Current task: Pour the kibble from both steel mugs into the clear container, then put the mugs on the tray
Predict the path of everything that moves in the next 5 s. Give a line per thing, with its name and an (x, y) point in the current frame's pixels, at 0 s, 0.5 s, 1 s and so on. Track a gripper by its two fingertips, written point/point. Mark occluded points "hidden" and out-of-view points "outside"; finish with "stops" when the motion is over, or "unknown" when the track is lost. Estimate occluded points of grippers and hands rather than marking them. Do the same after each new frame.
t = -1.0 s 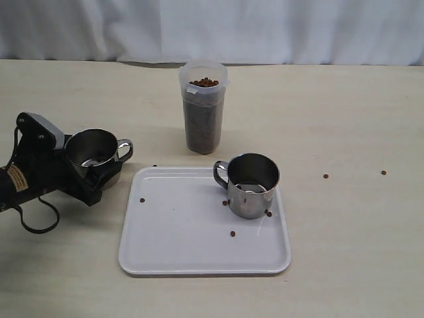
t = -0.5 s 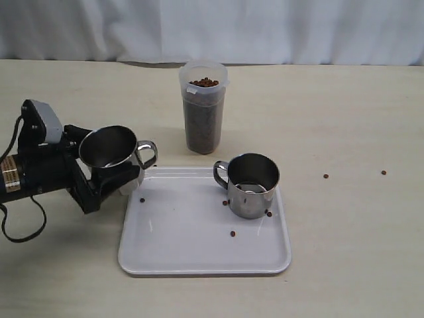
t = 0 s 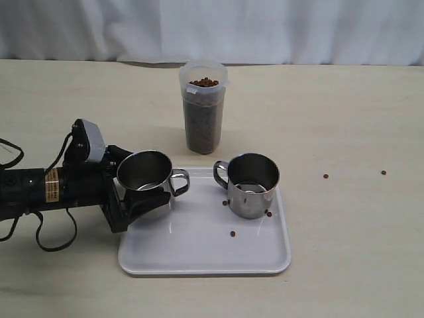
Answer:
steel mug: (149, 184) (160, 182) (161, 184) (160, 180) stops
robot's left gripper: (158, 166)/(169, 192) (169, 166)/(180, 193) (169, 165)/(180, 198) (155, 153)/(167, 184) (147, 136)/(159, 168) (64, 74)/(65, 75) outside outside outside outside outside

